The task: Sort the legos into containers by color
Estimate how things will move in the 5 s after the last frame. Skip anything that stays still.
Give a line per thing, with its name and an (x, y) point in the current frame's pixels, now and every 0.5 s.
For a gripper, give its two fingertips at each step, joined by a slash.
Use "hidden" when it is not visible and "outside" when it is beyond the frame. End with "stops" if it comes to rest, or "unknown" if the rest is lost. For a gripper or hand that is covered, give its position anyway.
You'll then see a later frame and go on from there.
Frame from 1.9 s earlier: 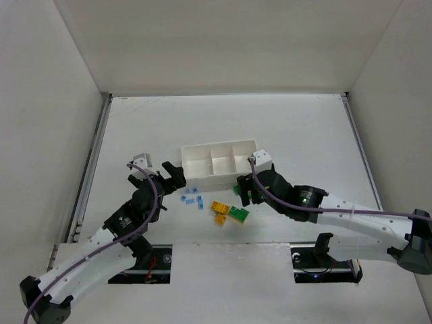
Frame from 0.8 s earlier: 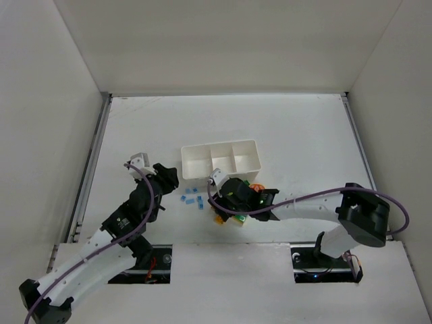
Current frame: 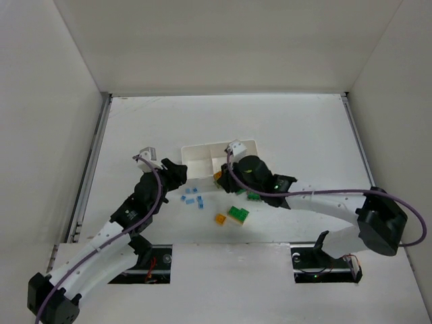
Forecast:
yellow brick with black stripes: (220, 176) (217, 147) (212, 141) (210, 141) (208, 141) (209, 143) (222, 143) (225, 149) (208, 154) (199, 169) hidden
small green square brick: (219, 184) (211, 149) (205, 142) (203, 142) (201, 142) (203, 145) (192, 147) (191, 151) (189, 149) (193, 151) hidden
robot's left gripper: (175, 169)/(185, 166) (190, 150)/(199, 147) (198, 145)/(204, 141) (198, 142)/(201, 139) (198, 143)/(201, 139) (198, 142)/(200, 140) (195, 150)/(197, 148) (184, 150)/(187, 147) (184, 147)/(188, 145) (189, 152)/(195, 149) (222, 147)/(230, 147)
robot's right gripper: (219, 180)/(224, 176) (219, 142)/(222, 143) (213, 140)/(213, 143) (210, 139)/(210, 142) (209, 139)/(208, 142) (210, 138)/(209, 142) (216, 146)/(215, 149) (228, 143)/(228, 146) (205, 149)/(210, 150) (201, 153)/(213, 154) (245, 154)/(252, 155)

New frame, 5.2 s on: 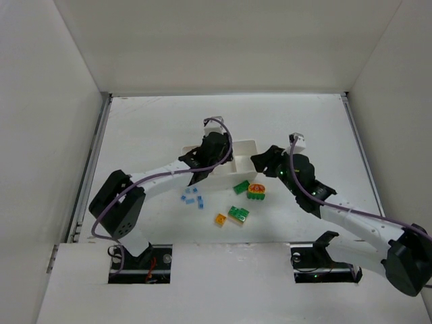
tiny light blue piece: (200, 207) (200, 207) (200, 207) (200, 207) hidden hidden hidden hidden (248, 169) stops
robot's left gripper: (224, 150)/(231, 150) (218, 153)/(230, 154) (206, 153)/(215, 153) (172, 174)/(179, 172) (173, 189)/(179, 187) (179, 198)/(187, 196) (178, 198)/(186, 196) (179, 196)/(186, 195) (179, 193)/(183, 193) (178, 178)/(182, 177) (183, 167)/(187, 166)
robot's right gripper: (251, 157)/(261, 159) (239, 184)/(252, 181) (231, 200)/(238, 197) (199, 206)/(209, 201) (201, 203)/(204, 202) (207, 195)/(210, 194) (239, 153)/(242, 153) (234, 155)/(246, 154) (203, 196)/(213, 191) (200, 204)/(209, 200) (200, 202)/(202, 200)

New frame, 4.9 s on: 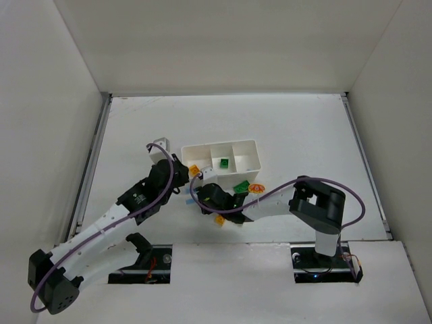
small yellow square brick: (220, 219) (220, 219) (220, 219) (220, 219) (220, 219) (220, 219) hidden hidden hidden hidden (198, 157)
robot's left gripper: (183, 169)/(187, 168) (203, 154)/(207, 153) (234, 147)/(237, 146) (238, 148)/(248, 147) (213, 164)/(222, 163) (211, 199)/(221, 202) (215, 212)/(226, 217) (214, 216)/(223, 220) (212, 213)/(219, 216) (191, 171)/(199, 170) (194, 159)/(202, 158)
robot's right gripper: (199, 202)/(203, 200) (217, 188)/(220, 187) (252, 175)/(255, 175) (256, 172)/(259, 172) (244, 155)/(247, 155) (238, 150)/(249, 150) (236, 182)/(249, 178) (239, 206)/(253, 201) (239, 207)/(253, 202) (239, 207)/(252, 202) (236, 213)/(251, 206)

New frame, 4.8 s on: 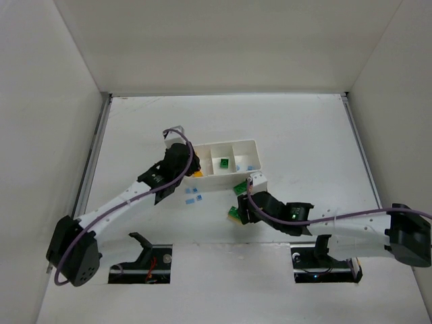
long yellow plate: (236, 217) (236, 217) (236, 217) (235, 216) (232, 212) (232, 209) (233, 208) (232, 204) (225, 192) (221, 182) (221, 178)
green square brick: (242, 215) hidden hidden hidden (234, 211) hidden hidden hidden hidden (229, 185) (228, 183)
green square brick: (234, 212) (234, 212) hidden hidden (230, 202) hidden hidden (232, 198) (229, 185) (227, 175) (227, 172)
robot's left gripper: (190, 160)/(198, 159) (191, 157)/(202, 154) (192, 167)/(203, 166) (187, 181)/(198, 180) (195, 187)/(206, 186) (201, 194)/(211, 193) (199, 196)/(209, 195) (201, 196)/(212, 194) (208, 186)/(216, 183) (214, 180)/(220, 177) (216, 178)/(220, 176)
robot's right gripper: (237, 211)/(251, 205) (233, 216)/(248, 207) (227, 217)/(242, 207) (229, 212)/(236, 207) (231, 203)/(239, 199) (228, 207)/(240, 201) (228, 206)/(236, 201) (231, 199)/(238, 196) (232, 178)/(237, 177) (225, 178)/(229, 179) (226, 174)/(228, 176)

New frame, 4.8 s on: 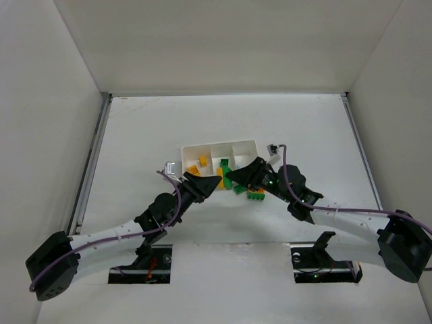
long yellow plate: (220, 178) (222, 177) (222, 176) (221, 175) (218, 169) (214, 169) (211, 169) (212, 170) (211, 169) (207, 167) (201, 164)
green square brick: (228, 183) (229, 182) (229, 181) (228, 181) (225, 176) (221, 175) (217, 175) (218, 176) (217, 176) (217, 175) (221, 171)
green square brick: (227, 172) (228, 171) (229, 170) (228, 169) (225, 164) (221, 163) (217, 163) (218, 164) (217, 164) (214, 162) (207, 159)
robot's left gripper: (215, 179)/(220, 176) (217, 177)/(219, 175) (218, 176)/(222, 174) (220, 176)/(226, 173) (217, 168)/(219, 167) (213, 167)/(214, 165) (210, 168)/(211, 164) (212, 170)/(213, 167) (209, 169)/(210, 165) (208, 167)/(209, 164) (199, 163)/(200, 160)
robot's right gripper: (226, 174)/(229, 176) (227, 173)/(230, 175) (228, 172)/(231, 174) (228, 171)/(230, 173) (225, 165)/(226, 168) (223, 164)/(224, 169) (221, 166)/(223, 172) (213, 173)/(215, 176) (213, 172)/(215, 176) (213, 172)/(214, 175) (217, 171)/(218, 174)

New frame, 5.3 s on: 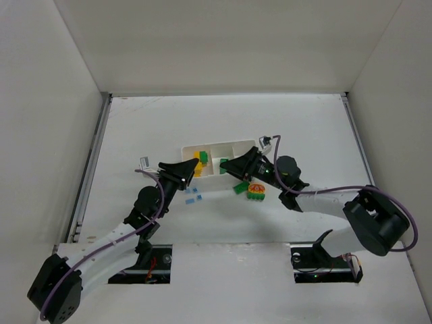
long yellow plate: (197, 163) (198, 165) (200, 168) (202, 170) (205, 172) (205, 172) (200, 167) (201, 159) (201, 155) (200, 159) (200, 165)
green square brick: (224, 167) (221, 156) (222, 170) (222, 170) hidden hidden (222, 170) stops
green square brick: (204, 157) (204, 161) (206, 164) (210, 167) (212, 169) (213, 169) (224, 163) (223, 166) stops
robot's left gripper: (196, 162)/(197, 158) (196, 165)/(197, 161) (198, 169)/(199, 164) (203, 171)/(203, 166) (205, 173)/(205, 168) (205, 172)/(205, 168) (198, 167)/(199, 162) (199, 158)/(201, 154) (198, 154)/(203, 151) (194, 157)/(201, 155) (191, 158)/(202, 155)
robot's right gripper: (221, 164)/(222, 167) (217, 152)/(225, 156) (225, 159)/(233, 159) (213, 170)/(224, 167) (210, 167)/(216, 168) (210, 165)/(213, 167) (225, 157)/(227, 159) (222, 148)/(230, 150) (233, 156)/(243, 157) (246, 180)/(263, 181) (247, 188)/(268, 187)

